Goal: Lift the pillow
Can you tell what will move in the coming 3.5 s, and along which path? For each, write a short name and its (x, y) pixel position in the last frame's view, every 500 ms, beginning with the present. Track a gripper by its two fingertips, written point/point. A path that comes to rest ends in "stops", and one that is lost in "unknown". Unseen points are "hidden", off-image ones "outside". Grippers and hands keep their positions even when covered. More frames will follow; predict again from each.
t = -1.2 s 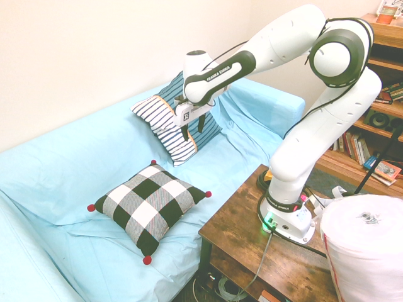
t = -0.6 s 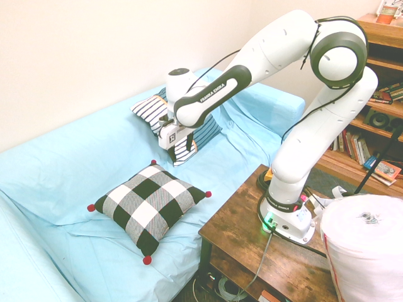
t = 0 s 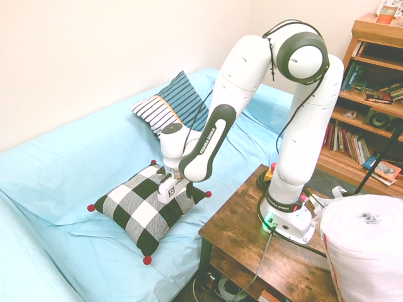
black and white checkered pillow: (149, 206) (149, 206) (149, 206) (145, 201) (132, 186) (114, 171) (106, 168) (105, 169)
robot gripper: (176, 209)/(190, 198) (185, 230)/(198, 216) (180, 233)/(193, 219) (168, 224)/(181, 211) (142, 197)/(156, 185) (111, 165)/(127, 156) (100, 156)/(117, 148) (117, 153)/(133, 144)

